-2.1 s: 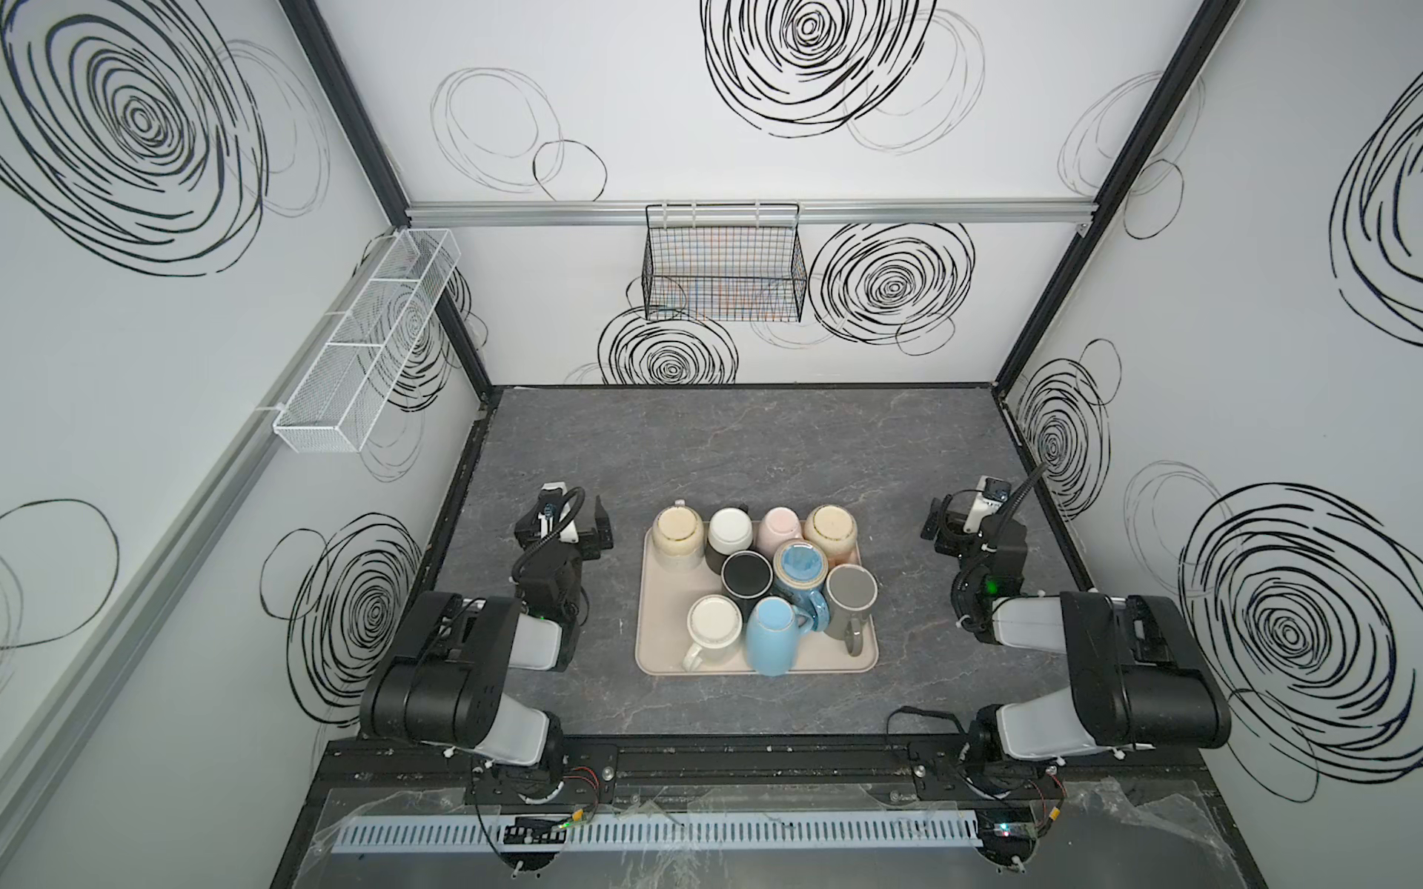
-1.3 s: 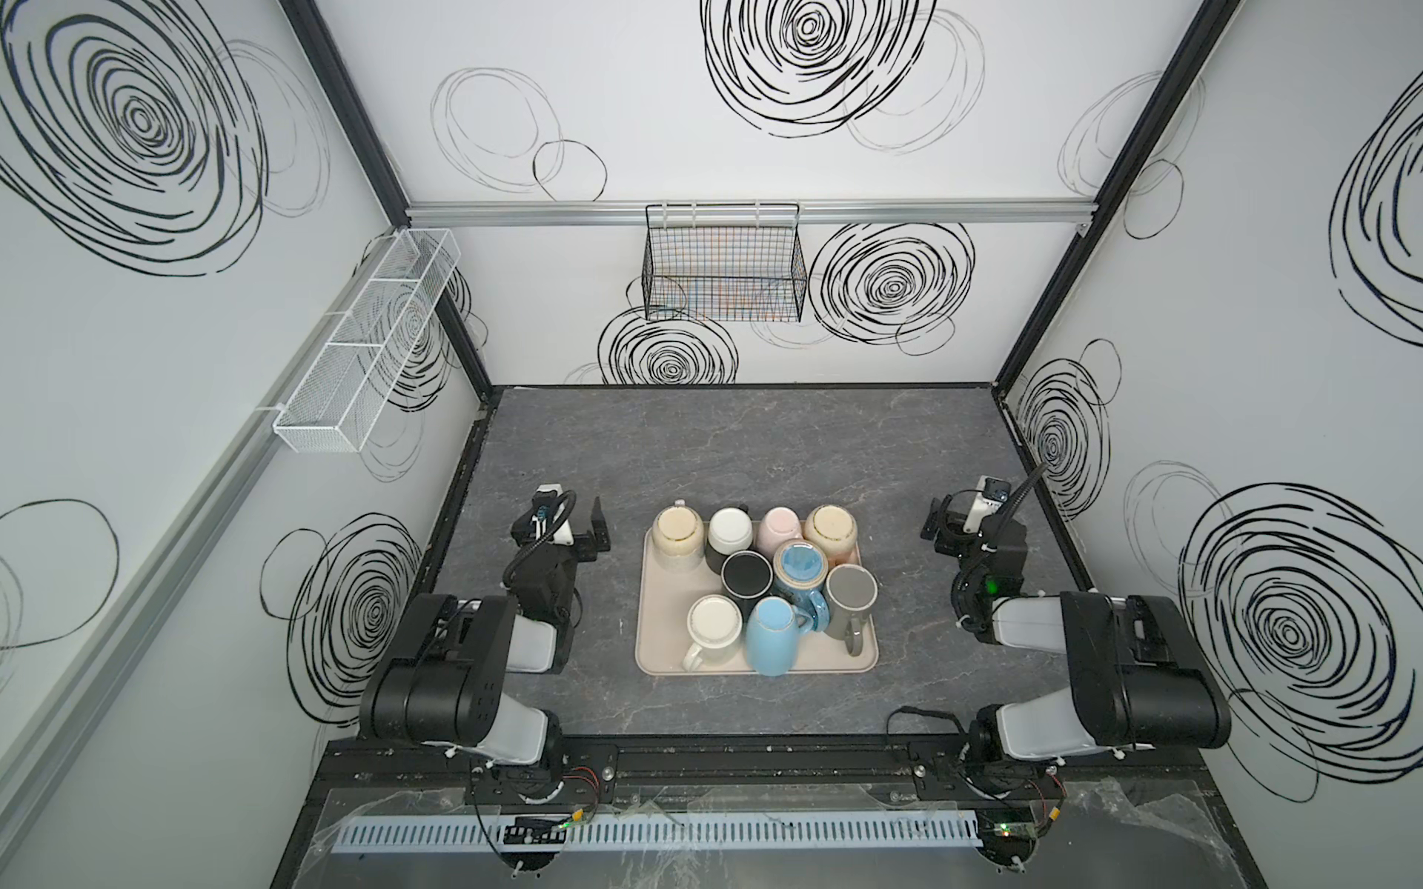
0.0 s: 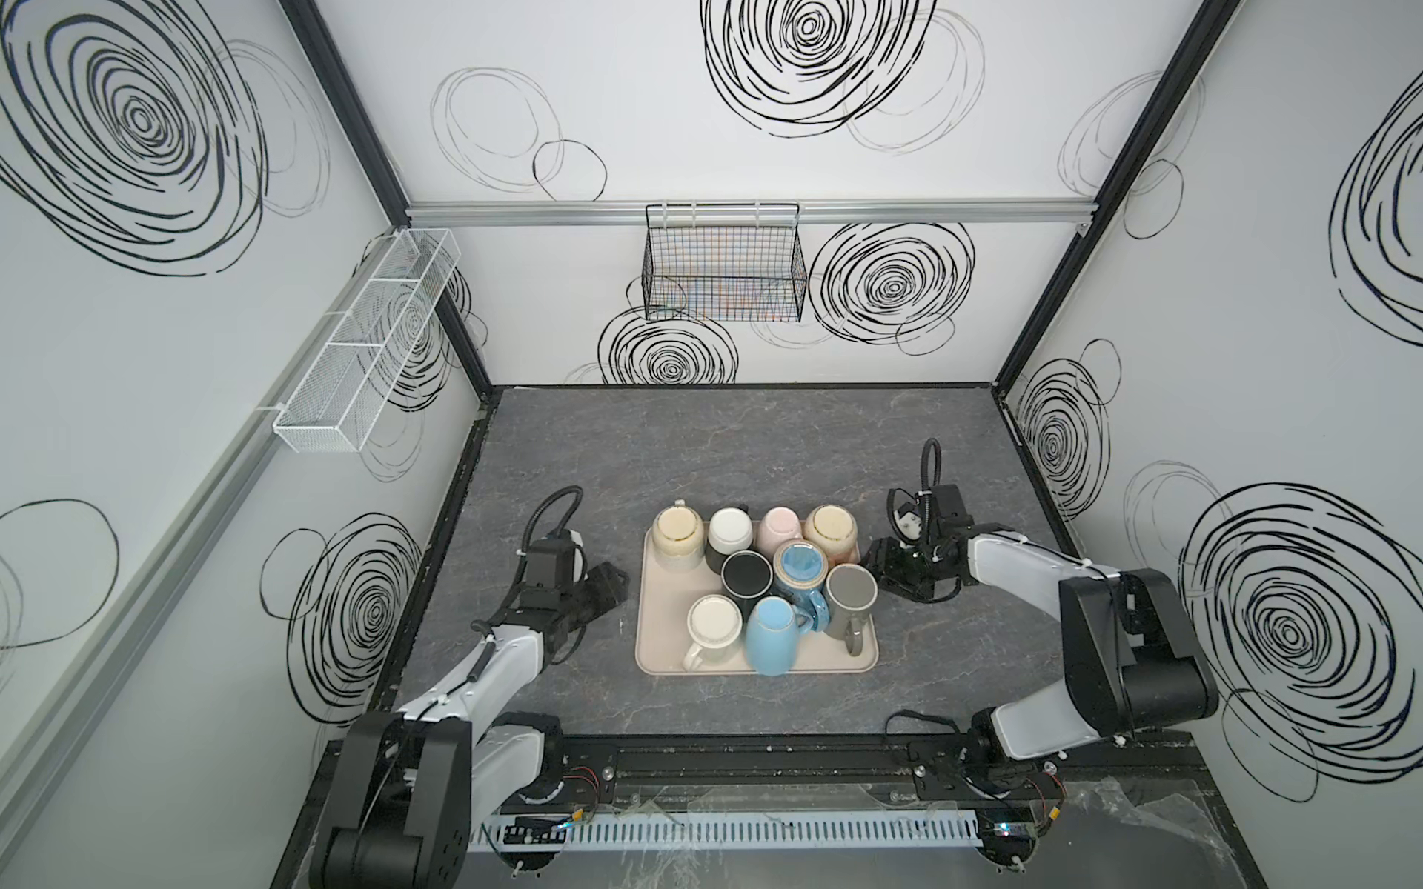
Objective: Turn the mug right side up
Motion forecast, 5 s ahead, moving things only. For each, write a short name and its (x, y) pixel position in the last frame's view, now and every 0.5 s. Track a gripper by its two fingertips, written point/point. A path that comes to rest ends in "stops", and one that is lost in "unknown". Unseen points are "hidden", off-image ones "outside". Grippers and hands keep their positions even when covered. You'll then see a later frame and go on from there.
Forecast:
beige tray: (756, 598) (756, 598) (789, 571) (847, 518) (869, 476) stops
gray mug: (849, 602) (849, 602) (878, 571) (934, 520) (952, 486) (952, 478) (952, 478) (952, 478) (953, 460) stops
white mug with red interior: (714, 627) (714, 627) (749, 596) (812, 538) (834, 495) stops
light blue mug: (774, 636) (774, 636) (807, 602) (865, 542) (882, 501) stops
cream mug: (678, 533) (678, 533) (705, 511) (769, 462) (799, 425) stops
black and white mug: (729, 538) (729, 538) (756, 513) (816, 465) (842, 430) stops
pink mug: (778, 533) (778, 533) (805, 507) (863, 460) (886, 427) stops
peach mug: (829, 536) (829, 536) (854, 507) (907, 462) (930, 429) stops
black mug: (747, 582) (747, 582) (778, 553) (838, 498) (862, 462) stops
blue patterned mug: (800, 576) (800, 576) (829, 545) (889, 493) (909, 458) stops
robot's left gripper: (605, 593)/(627, 578) (647, 598)/(659, 591) (679, 572)/(684, 569) (745, 514)/(748, 511) (778, 466)/(782, 463) (778, 475)/(786, 469) (786, 476)/(801, 471) (850, 509)/(871, 511) (837, 537)/(859, 539) stops
robot's right gripper: (856, 573)/(880, 584) (849, 567)/(865, 576) (877, 538)/(882, 541) (930, 493)/(934, 495) (954, 455)/(957, 457) (948, 442)/(969, 452) (975, 421)/(1005, 433) (941, 488)/(971, 499) (947, 502)/(965, 508) (951, 502)/(957, 503) (955, 514)/(961, 516)

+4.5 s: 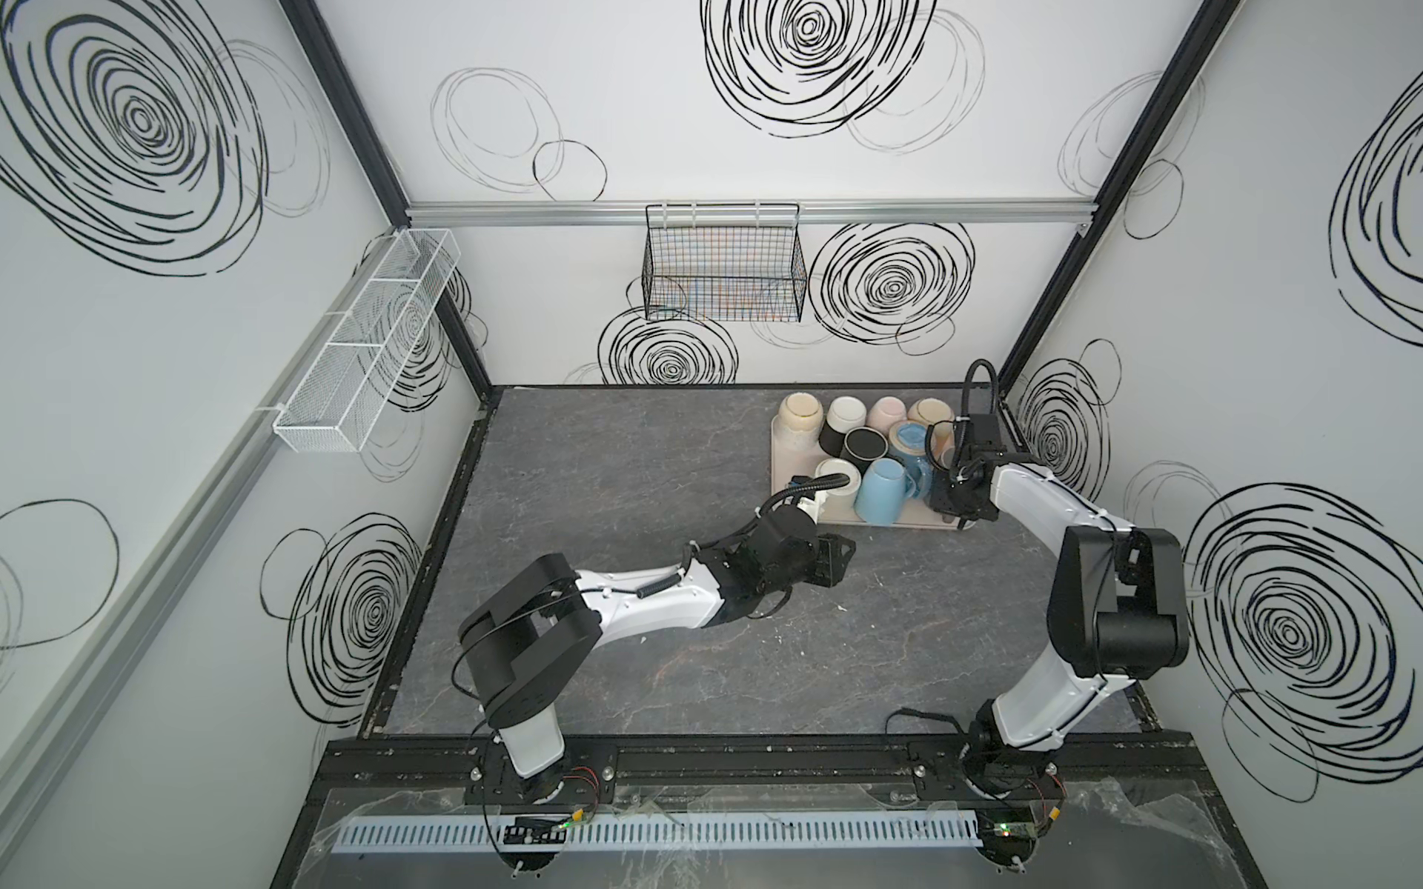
gray mug: (952, 460) (950, 462) (929, 451) (818, 437) (780, 438) (753, 441) (726, 444) (703, 446) (642, 416) (599, 409) (591, 411)
robot's left gripper: (833, 541)/(855, 544) (831, 540)/(852, 544) (814, 519)/(837, 524) (753, 496)/(775, 496) (741, 485)/(752, 482) (726, 482)/(729, 480) (719, 481)/(720, 480) (700, 486)/(703, 484) (640, 434)/(645, 432) (596, 423)/(601, 422) (581, 423)/(594, 422)
robot's right gripper: (951, 502)/(957, 503) (954, 515)/(960, 516) (929, 485)/(935, 487) (819, 473)/(822, 473) (761, 476)/(762, 475) (743, 481)/(744, 480) (738, 475)/(744, 474) (764, 471)/(779, 472) (814, 478)/(832, 482) (813, 501)/(837, 506) (817, 504)/(844, 510)

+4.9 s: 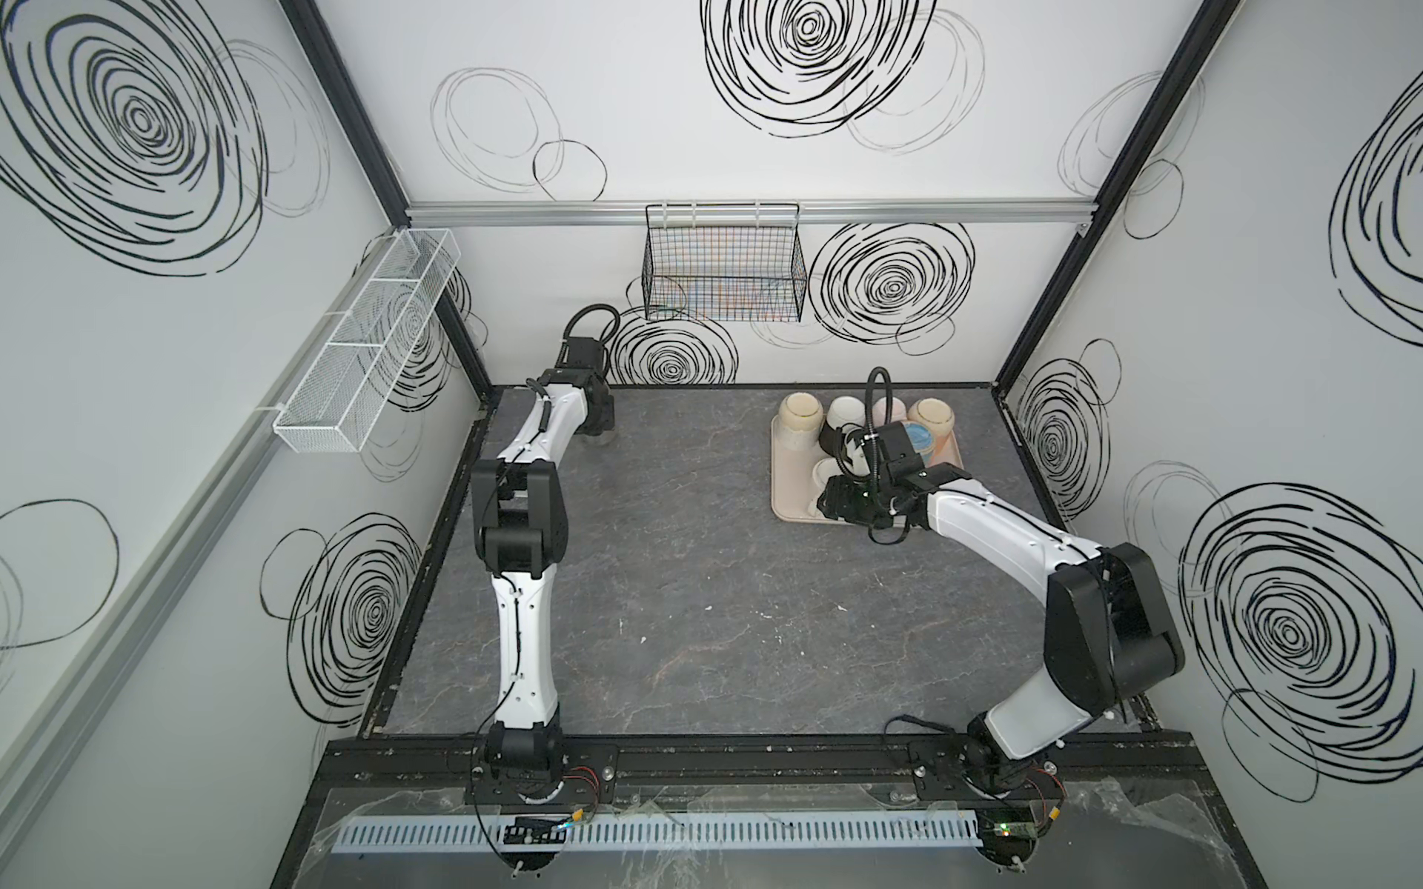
white mug with red interior: (834, 487) (834, 487) hidden hidden (803, 467) (795, 465) (810, 467) (816, 466) (816, 422) (804, 407) (789, 407)
robot's left gripper: (585, 424)/(592, 424) (569, 416)/(595, 415) (657, 440)/(682, 441) (690, 476)/(714, 479) (700, 486)/(723, 489) (712, 513)/(736, 514) (715, 515)/(738, 514) (709, 503)/(736, 500) (711, 484)/(734, 476) (741, 463)/(757, 456) (770, 451)/(781, 445)
robot's right gripper: (817, 505)/(844, 510) (811, 508)/(839, 514) (801, 497)/(833, 504) (821, 506)/(832, 507) (817, 510)/(824, 510) (805, 512)/(812, 510) (811, 502)/(817, 502) (818, 493)/(824, 495) (818, 452)/(822, 452) (809, 437)/(812, 437) (793, 443)/(796, 443)

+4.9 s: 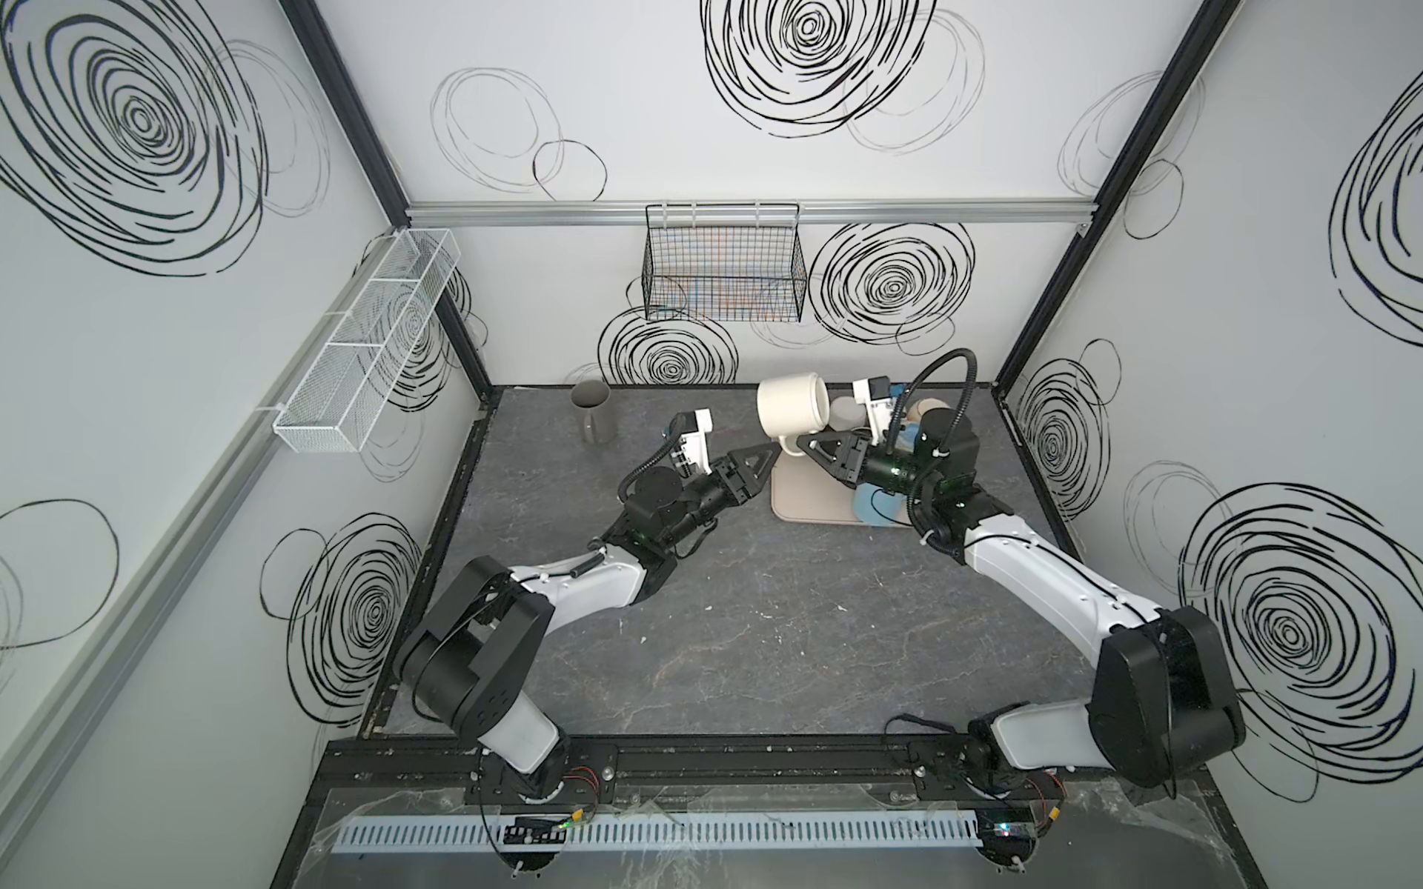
white mug with red interior: (792, 407) (778, 410) (768, 413) (754, 410) (744, 401) (704, 396) (660, 411) (654, 413) hidden hidden (636, 413)
robot's left gripper: (766, 450)/(778, 445) (775, 449)/(784, 444) (779, 439)/(780, 439) (761, 442)/(761, 441) (741, 436)/(745, 435) (694, 427)/(701, 427) (651, 438)/(658, 438) (653, 427)/(660, 427) (634, 436)/(640, 436) (621, 434)/(636, 435) (617, 428)/(643, 428)
robot's right gripper: (799, 441)/(801, 441) (784, 447)/(786, 446) (781, 444)/(783, 443) (779, 453)/(786, 449) (810, 445)/(825, 437) (830, 451)/(850, 448) (851, 456)/(872, 457) (877, 456)/(898, 460) (895, 466)/(917, 472) (889, 479)/(911, 486) (882, 490)/(904, 498)

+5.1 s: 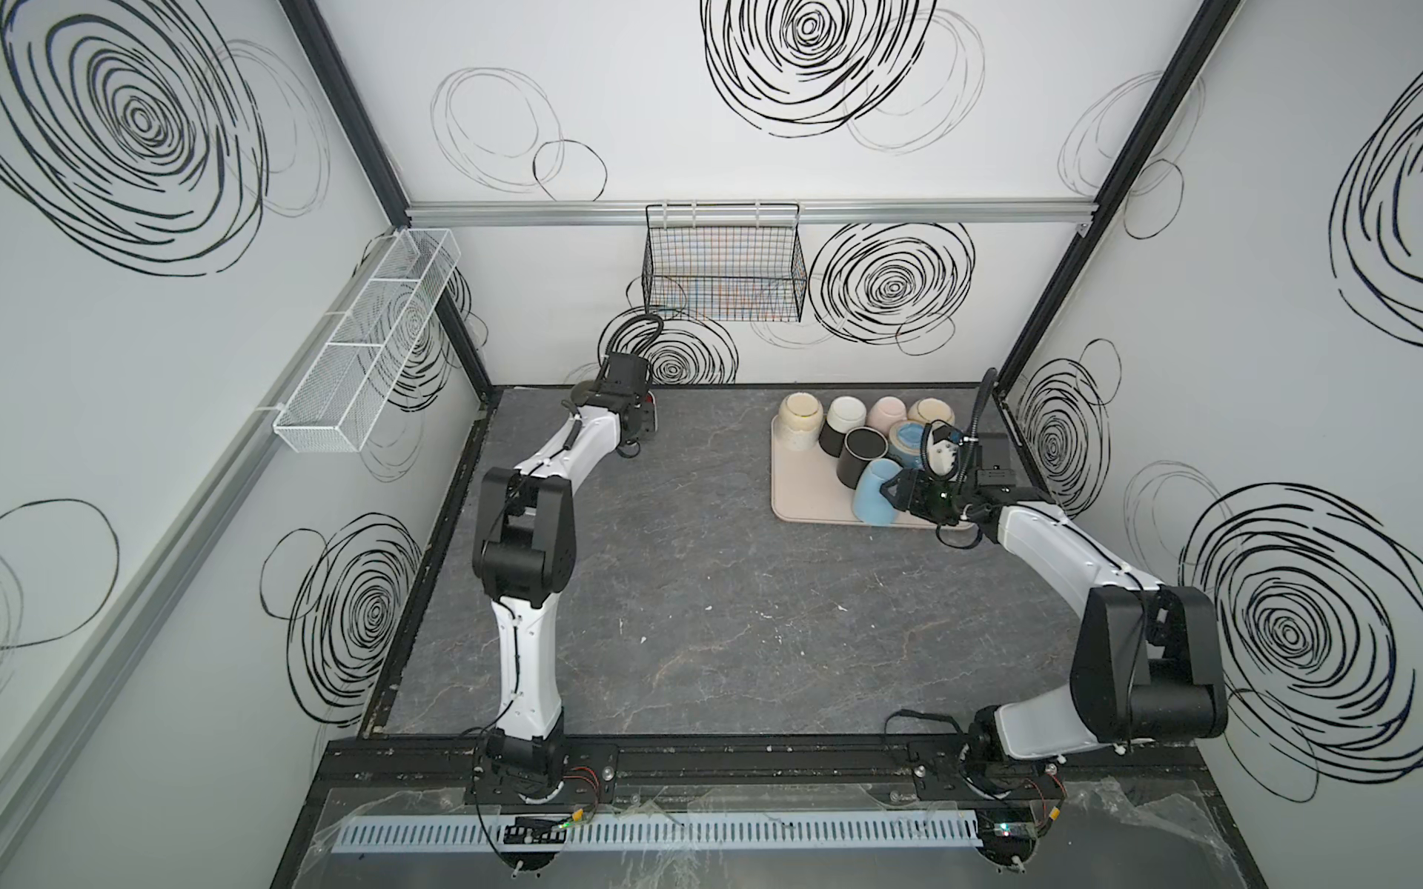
light blue mug: (878, 491) (876, 491) (854, 489) (835, 487) (827, 487) (822, 488) (821, 485) (821, 475) (823, 471) (822, 442) (819, 405)
robot's left gripper: (618, 425)/(645, 425) (670, 473)/(698, 474) (684, 482)/(712, 481) (718, 495)/(745, 495) (777, 519)/(803, 522) (777, 515)/(802, 516) (775, 516)/(799, 517) (767, 517)/(791, 517) (761, 514)/(785, 513) (754, 501)/(779, 500) (740, 463)/(763, 461)
robot's right gripper: (882, 489)/(903, 496) (881, 481)/(906, 489) (851, 481)/(877, 488) (819, 483)/(844, 485) (836, 471)/(862, 474) (820, 487)/(846, 487) (818, 491)/(842, 488) (826, 496)/(835, 494) (830, 497)/(834, 496) (828, 465)/(832, 464) (821, 435)/(824, 434)

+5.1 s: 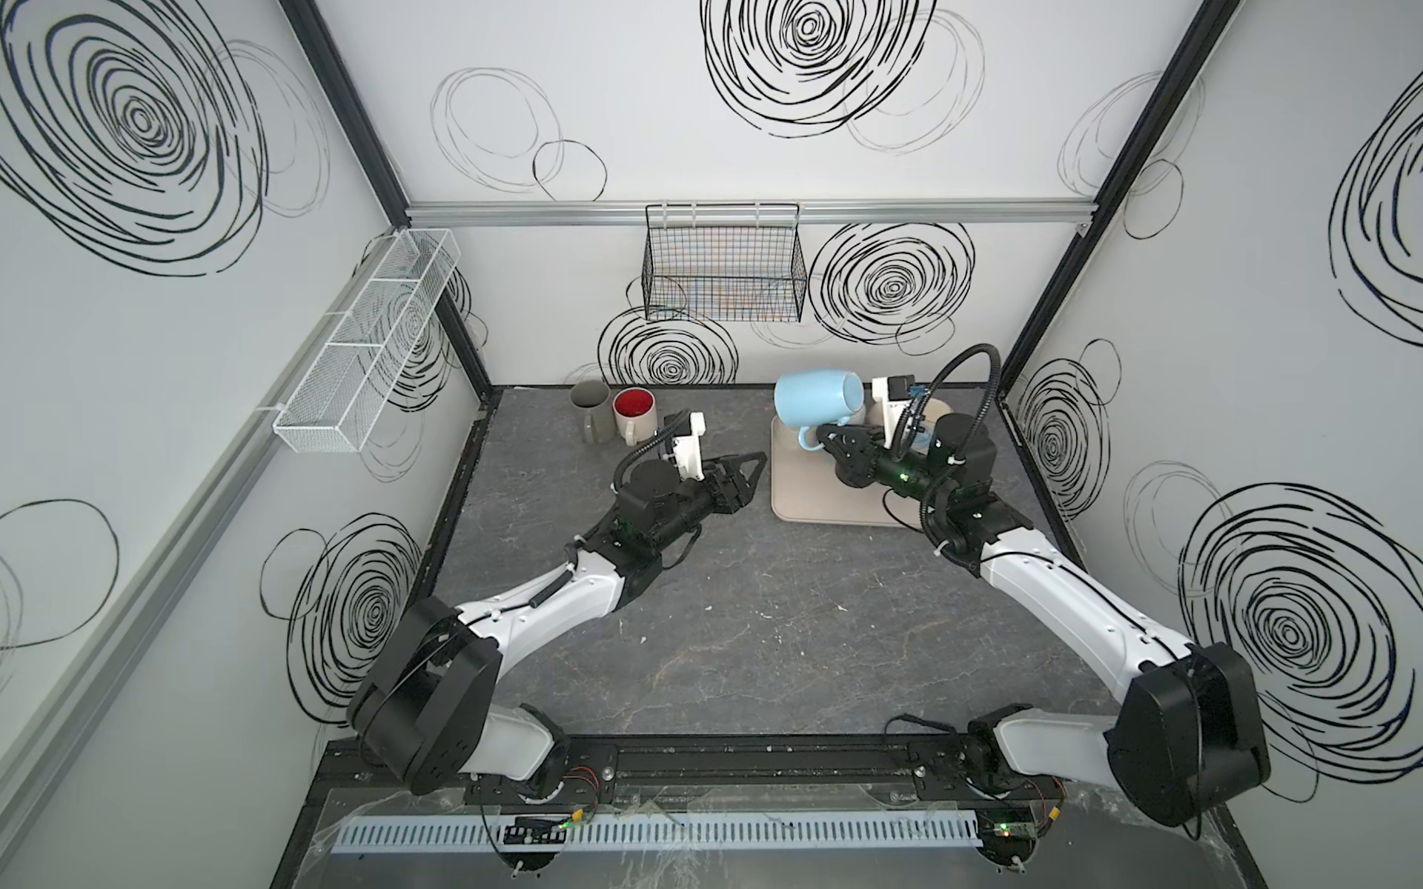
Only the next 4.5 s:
light blue mug: (818, 400) (796, 400) (787, 400) (783, 402) (792, 402) (777, 417) (761, 434) (735, 474) (713, 449) (691, 423)
robot's left gripper: (741, 458)/(764, 456) (761, 441)/(774, 439) (774, 440)/(783, 438) (787, 434)/(790, 433) (791, 435)/(792, 435) (785, 438)/(787, 437) (759, 464)/(762, 462) (734, 505)/(738, 503) (715, 495)/(721, 493) (686, 438)/(692, 438)
robot's right gripper: (819, 430)/(822, 429) (801, 433)/(803, 431) (793, 433)/(794, 432) (788, 436)/(789, 434) (794, 435)/(797, 432) (797, 438)/(809, 432) (798, 447)/(814, 443) (785, 470)/(804, 471) (796, 462)/(820, 460) (854, 449)/(882, 451)

